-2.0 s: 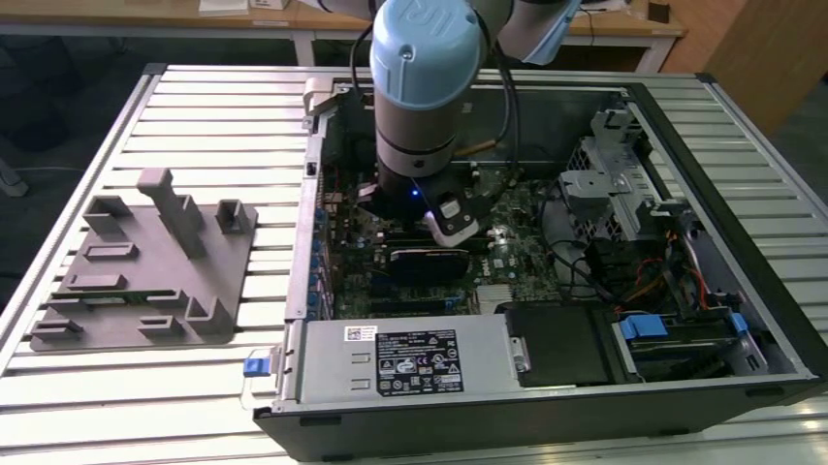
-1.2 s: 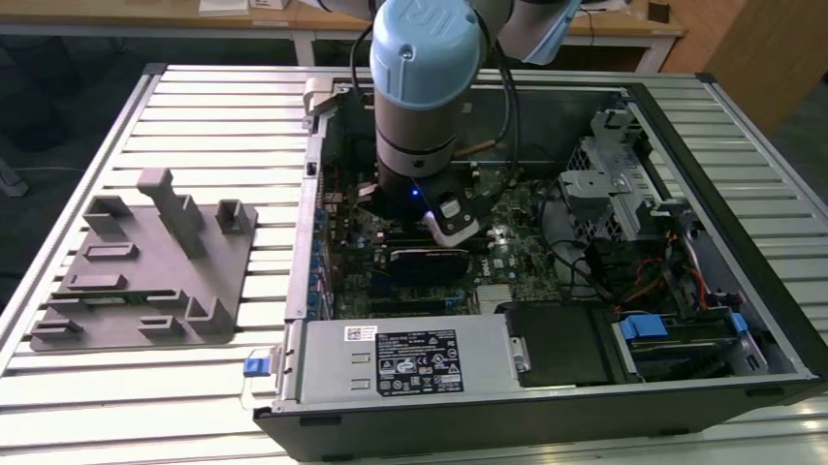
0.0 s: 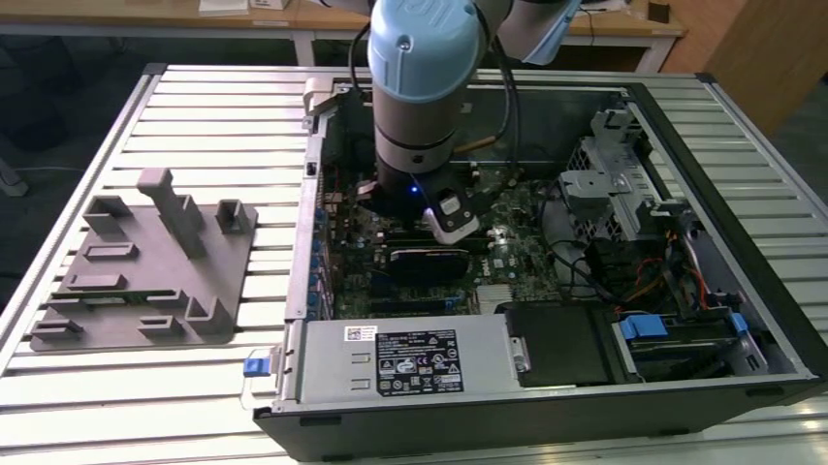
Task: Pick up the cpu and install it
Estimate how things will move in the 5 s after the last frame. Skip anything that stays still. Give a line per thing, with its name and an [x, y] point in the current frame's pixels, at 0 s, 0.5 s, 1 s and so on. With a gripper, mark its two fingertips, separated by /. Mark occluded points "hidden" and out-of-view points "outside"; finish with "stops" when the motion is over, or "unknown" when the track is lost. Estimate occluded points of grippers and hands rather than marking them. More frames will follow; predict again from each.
gripper: [407, 223]/[407, 223] [406, 220]/[406, 220] [406, 221]/[405, 221] [406, 222]/[405, 222] [406, 224]/[405, 224] [406, 222]/[405, 222] [406, 215]/[406, 215] [406, 209]/[406, 209] [407, 208]/[407, 208] [409, 208]/[409, 208] [414, 207]/[413, 207]

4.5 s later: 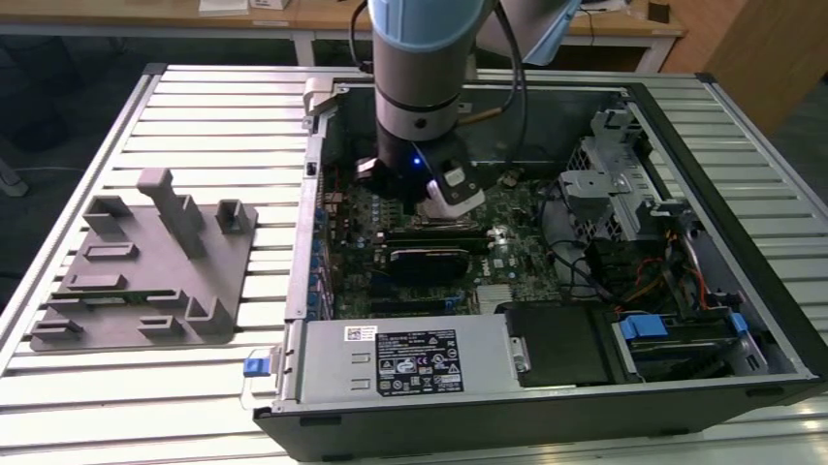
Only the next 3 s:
gripper: [409, 208]/[409, 208] [414, 207]/[413, 207] [421, 207]/[420, 207] [428, 208]/[428, 208] [434, 208]/[434, 208] [439, 206]/[439, 206] [443, 203]/[443, 203]

